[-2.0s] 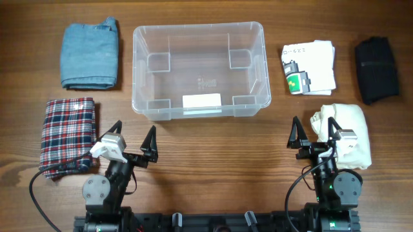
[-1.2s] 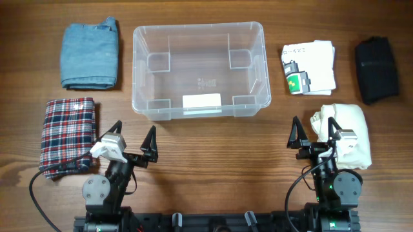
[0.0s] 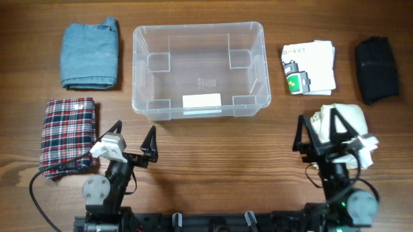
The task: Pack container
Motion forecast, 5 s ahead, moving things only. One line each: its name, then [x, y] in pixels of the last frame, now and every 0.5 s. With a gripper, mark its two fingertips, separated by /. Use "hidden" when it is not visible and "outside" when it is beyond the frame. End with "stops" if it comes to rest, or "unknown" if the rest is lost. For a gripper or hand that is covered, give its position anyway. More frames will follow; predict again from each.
black folded garment: [377, 70] [377, 70] [377, 70] [377, 70] [377, 70] [377, 70] [377, 70] [377, 70] [361, 57] [304, 38] [202, 58]
robot's right gripper: [304, 115]/[334, 108] [333, 75]/[376, 79] [331, 83]/[365, 88] [339, 78]/[372, 87] [354, 71]/[389, 72] [357, 64]/[391, 61] [354, 73]/[387, 68] [364, 73]/[382, 71] [406, 44]/[409, 45] [280, 35]/[284, 35] [183, 59]/[186, 59]

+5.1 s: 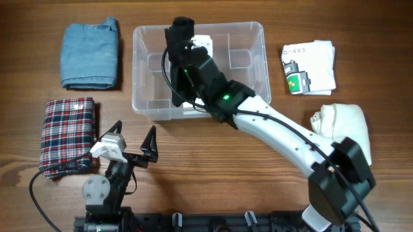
black folded garment: [181, 62] [184, 69] [176, 76] [174, 77] [172, 77] [172, 77] [171, 78] [168, 78] [161, 79] stops
robot's right gripper: [181, 63]/[184, 63] [182, 71]/[186, 72] [171, 69]/[183, 71] [184, 68]/[189, 69] [201, 71]/[201, 71] [200, 38]/[200, 38] [197, 66]/[197, 65] [188, 79]/[188, 79] [179, 80]/[180, 79] [290, 34]/[322, 29] [326, 81]/[359, 80]

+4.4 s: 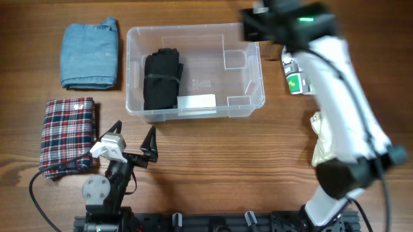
white printed t-shirt: [309, 68] [309, 68] [309, 68] [310, 67] [311, 66] [313, 31] [238, 40] [209, 67] [201, 75] stops
robot's right gripper: [253, 24]/[282, 21] [332, 78]/[366, 78] [305, 73]/[335, 70] [284, 77]/[311, 70] [300, 74]/[305, 73] [314, 30]/[316, 30] [221, 45]/[223, 45] [203, 71]/[206, 71] [179, 69]/[196, 71] [188, 77]/[205, 76] [302, 60]/[335, 60]

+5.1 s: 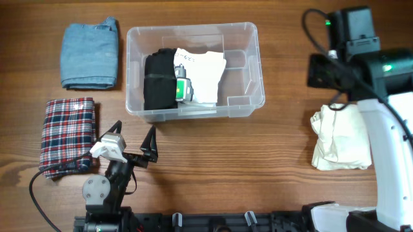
cream folded garment: [341, 137] [341, 137] [341, 137] [341, 137] [350, 82] [301, 38] [256, 48] [233, 66] [223, 74] stops
robot's right gripper: [320, 75]/[355, 77] [316, 125]/[352, 131] [317, 135]/[352, 138] [327, 139]/[341, 139] [338, 102]/[345, 102] [302, 29]/[311, 30] [222, 50]/[230, 51] [221, 68]/[228, 68] [213, 72]/[230, 72] [201, 59]/[216, 59] [202, 77]/[209, 77]

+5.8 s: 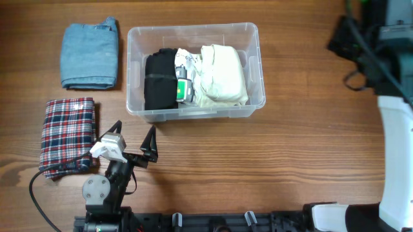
robot's left gripper: [121, 122]/[152, 126] [121, 122]/[152, 126] [121, 122]/[152, 126] [112, 109]/[152, 127] [42, 105]/[89, 100] [55, 122]/[91, 116] [67, 123]/[100, 115] [71, 127]/[103, 123] [66, 133]/[99, 128] [59, 126]/[92, 121] [66, 122]/[87, 120]
robot's right gripper: [346, 33]/[391, 47] [381, 70]/outside [370, 65]/[401, 93] stops

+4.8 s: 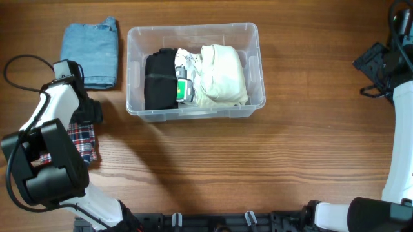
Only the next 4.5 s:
red plaid folded garment: [66, 132] [64, 129] [59, 95] [96, 57] [159, 66] [159, 67] [161, 66] [164, 68] [167, 71] [168, 72]
robot's left gripper: [60, 123]/[93, 120] [77, 122]/[77, 122] [34, 75]/[35, 74] [106, 44]/[108, 44] [159, 55]/[160, 55] [162, 54]/[163, 54] [163, 60]/[164, 60] [142, 62]/[166, 61] [175, 51]/[183, 51] [170, 77]/[170, 77]

